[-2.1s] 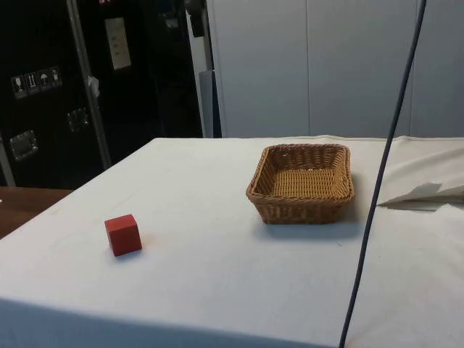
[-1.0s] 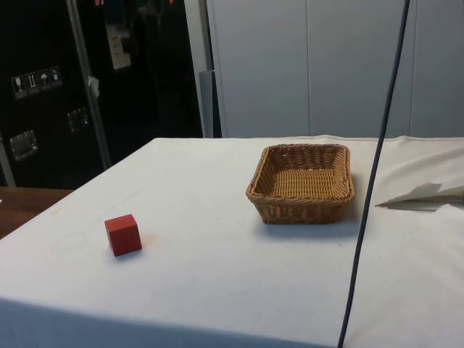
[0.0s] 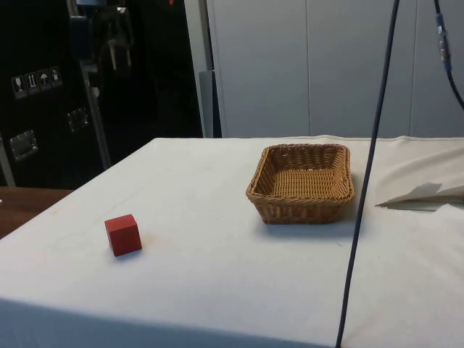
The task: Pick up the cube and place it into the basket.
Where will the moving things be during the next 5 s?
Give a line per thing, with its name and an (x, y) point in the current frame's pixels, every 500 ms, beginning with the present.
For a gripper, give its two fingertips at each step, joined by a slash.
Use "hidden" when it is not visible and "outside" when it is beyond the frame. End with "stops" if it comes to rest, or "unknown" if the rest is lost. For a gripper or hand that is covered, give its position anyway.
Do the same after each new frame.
black two-finger gripper: (94, 89)/(124, 74) (84, 116)/(113, 99) (83, 146)/(111, 127) (85, 173)/(113, 151) (89, 195)/(117, 172) (93, 217)/(120, 194) (97, 222)/(119, 198) (102, 229)/(119, 205) (108, 232)/(121, 208) (112, 237)/(121, 213) (114, 240)/(121, 217)

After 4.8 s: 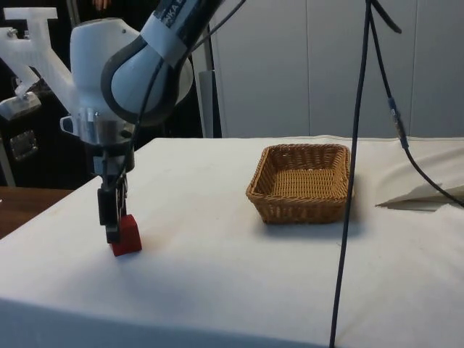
red cube: (123, 235) (123, 235) (122, 235) (125, 231) (140, 210) (156, 189) (176, 172) (204, 162) (232, 153) (255, 149) (277, 146)
black two-finger gripper: (114, 240)/(121, 216) (115, 241)/(121, 219) (116, 243)/(121, 222) (120, 239)/(124, 221) (137, 219)/(139, 201) (153, 198)/(154, 181) (175, 181)/(174, 165) (205, 171)/(201, 156) (234, 160)/(228, 147) (258, 156)/(251, 143) (281, 153)/(272, 141)

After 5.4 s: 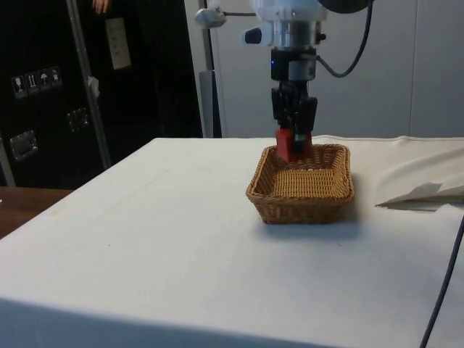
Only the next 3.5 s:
red cube: (294, 144) (307, 147) (311, 157) (312, 164) (314, 171) (315, 175) stops
black two-finger gripper: (299, 150)/(289, 140) (312, 153)/(300, 143) (316, 165)/(304, 153) (317, 170)/(302, 157) (318, 175)/(300, 161) (311, 171)/(292, 157) (294, 154)/(277, 142) (277, 137)/(261, 127)

